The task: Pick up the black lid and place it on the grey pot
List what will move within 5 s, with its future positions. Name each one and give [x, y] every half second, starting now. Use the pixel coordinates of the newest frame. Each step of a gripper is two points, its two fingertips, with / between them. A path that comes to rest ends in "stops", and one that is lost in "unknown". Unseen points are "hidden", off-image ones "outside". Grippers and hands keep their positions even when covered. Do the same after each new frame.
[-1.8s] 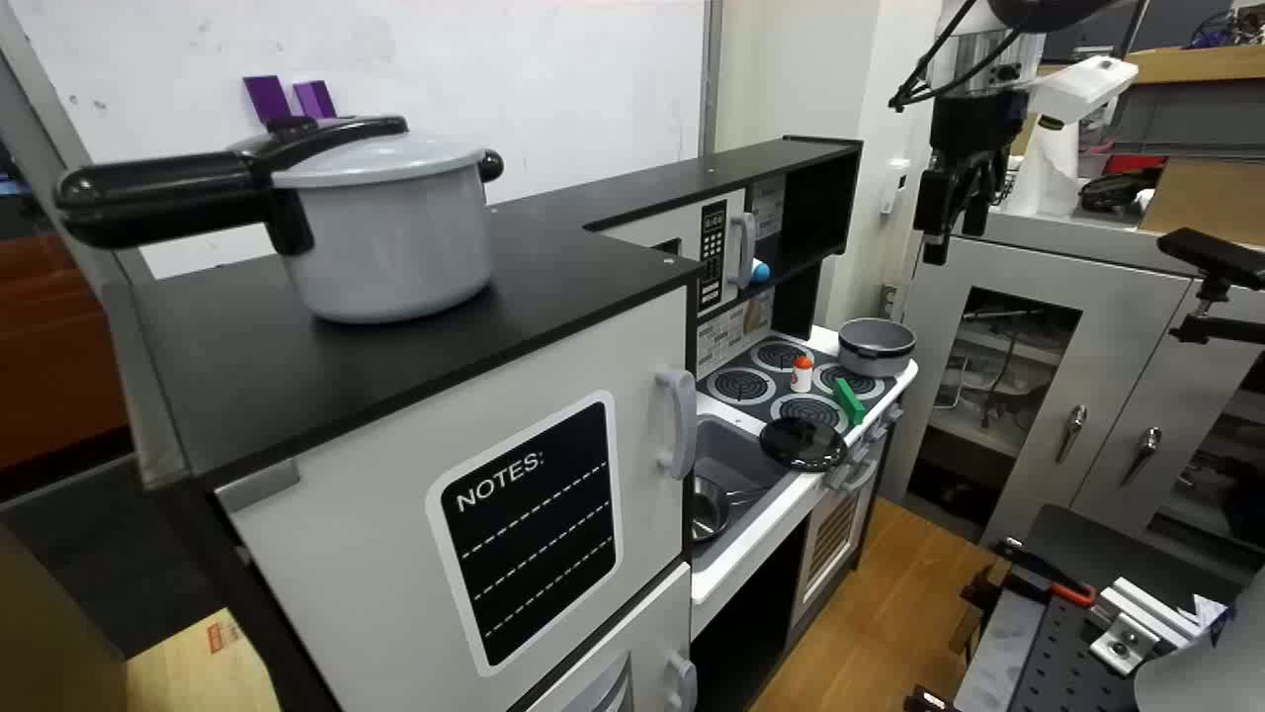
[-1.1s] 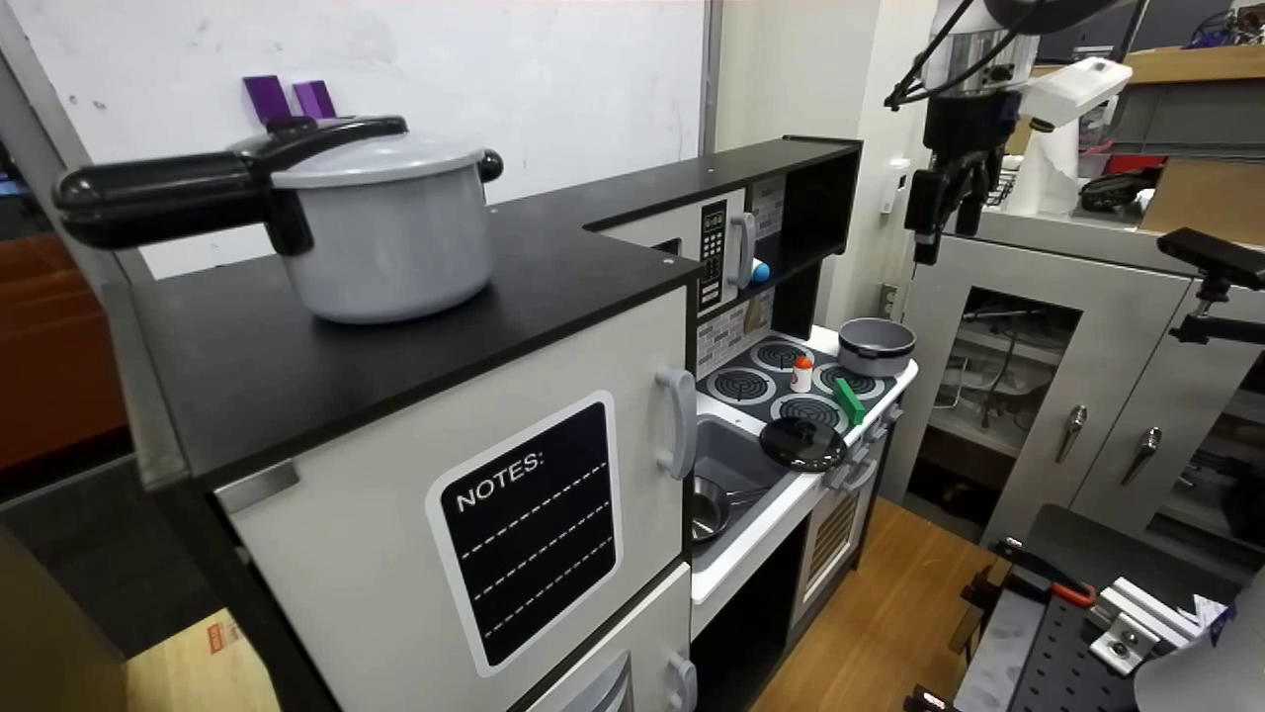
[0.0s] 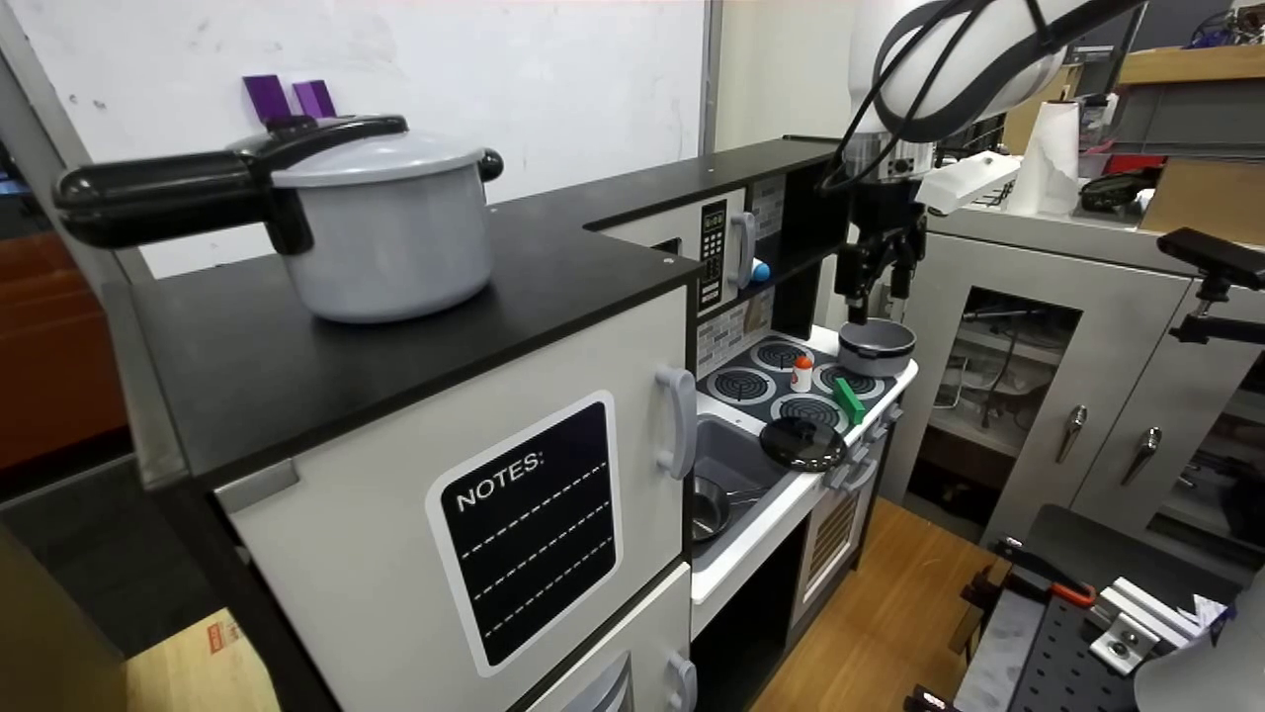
gripper: [896, 296]/[859, 320] [880, 316]/[841, 334] [855, 342]/[815, 355] [857, 340]/[818, 355] [846, 369]/[807, 390] [833, 376]/[792, 398] [830, 386]/[788, 407] [832, 385]/[788, 401] [833, 411]/[786, 426] [821, 402]/[776, 415] [814, 401]/[769, 411]

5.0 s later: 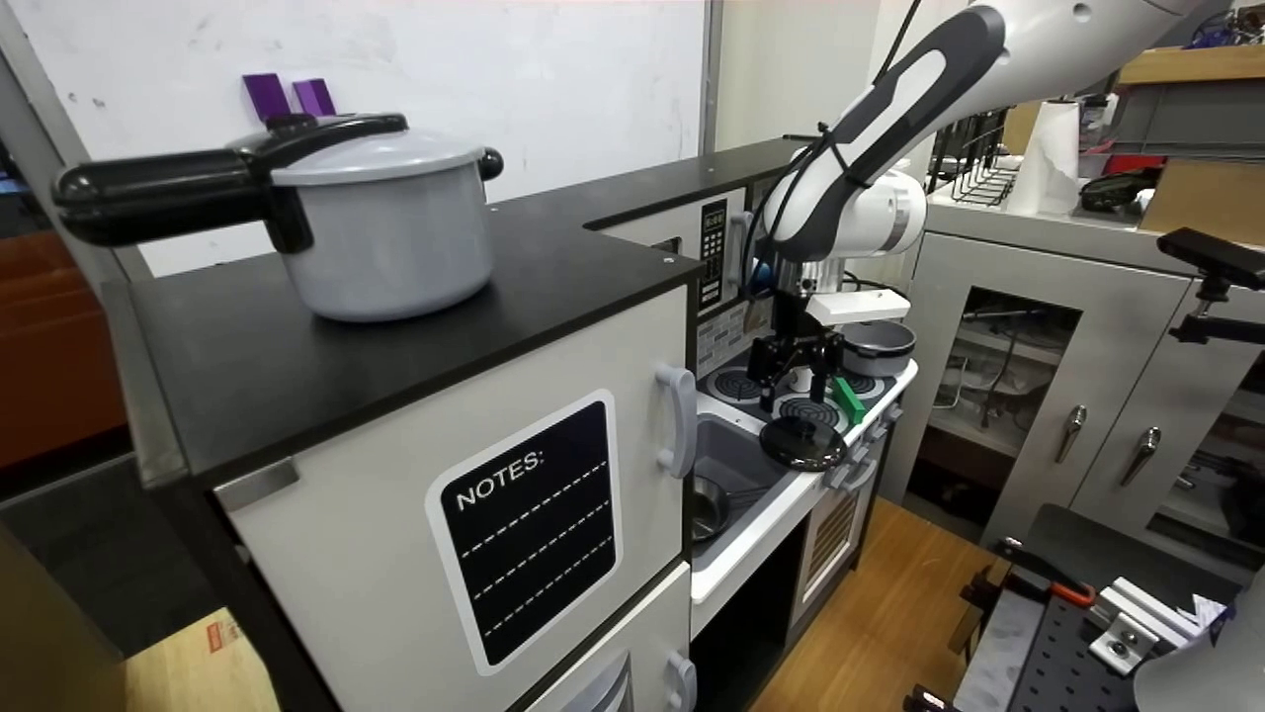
black lid: [803, 443] [803, 443] [802, 443] [801, 443] [799, 443] [795, 443] [797, 442] [797, 432] [799, 406] [825, 385] [847, 363]
gripper: [814, 401]/[769, 411] [816, 400]/[771, 411] [826, 411]/[782, 425] [829, 428]/[787, 446] [818, 424]/[778, 443] [812, 424]/[786, 437] [806, 426]/[791, 433] [807, 424]/[792, 431] [800, 389]/[785, 395] [829, 375]/[813, 381] [862, 354]/[844, 358]

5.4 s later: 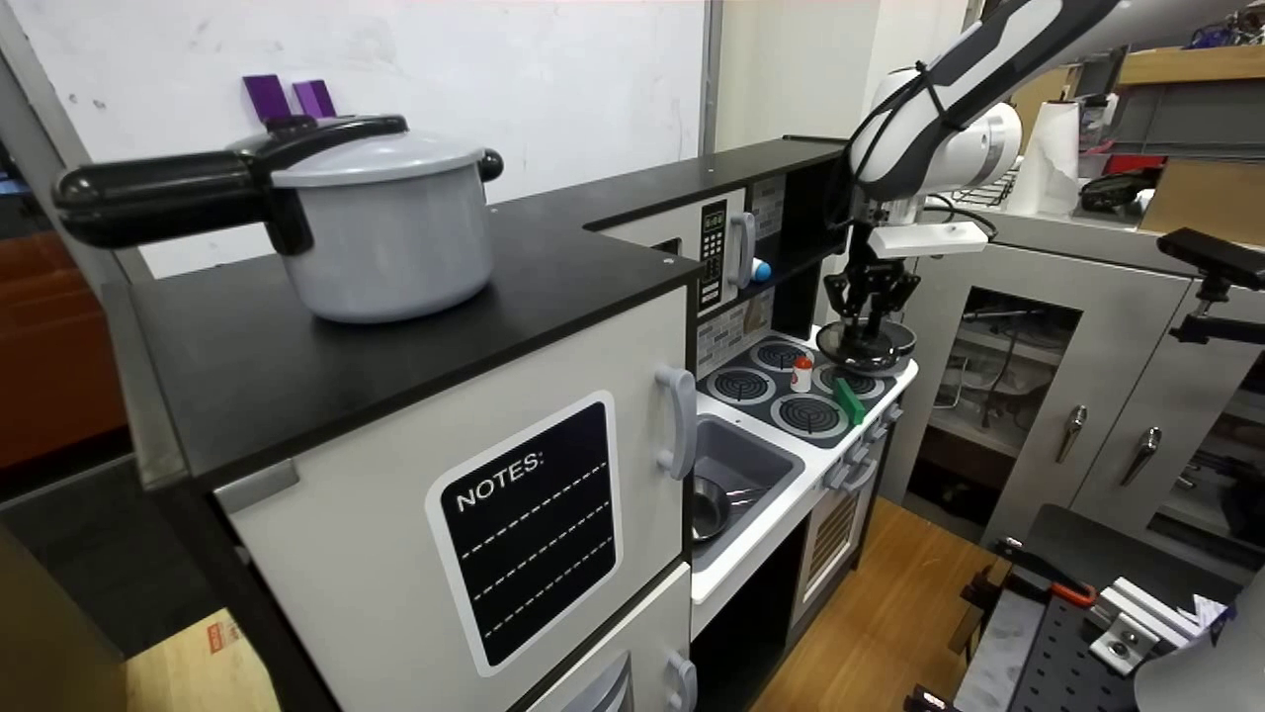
black lid: [858, 344] [866, 328] [874, 311] [878, 306] [878, 309] [879, 316] [880, 320] [880, 324] [879, 329] stops
gripper: [870, 335]/[851, 337] [888, 314]/[868, 314] [893, 302]/[873, 301] [890, 304]/[870, 302] [884, 306]/[865, 304] [893, 310]/[873, 308] [892, 313]/[873, 311] stops

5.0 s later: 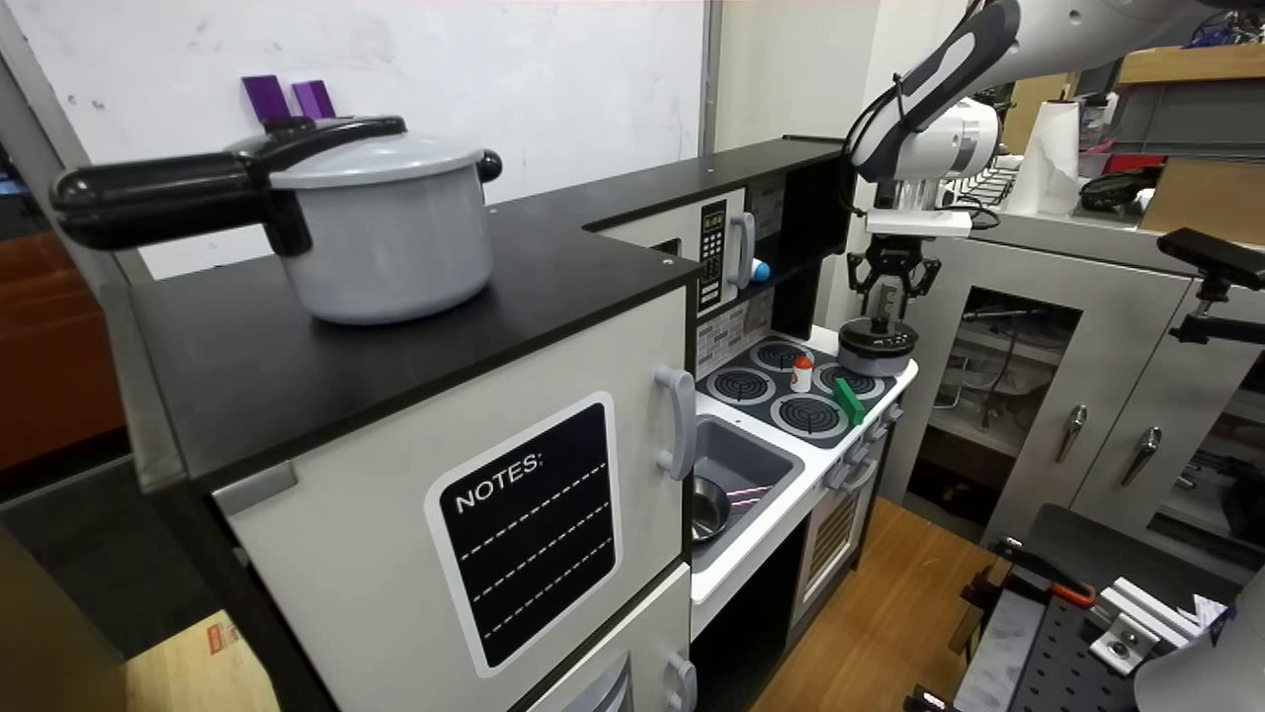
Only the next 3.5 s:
gripper: [900, 317]/[866, 314] [900, 317]/[866, 314] [900, 317]/[866, 314] [900, 317]/[865, 314] [921, 307]/[866, 302] [967, 323]/[906, 317] [1059, 314]/[992, 316] [1091, 315]/[1021, 318]

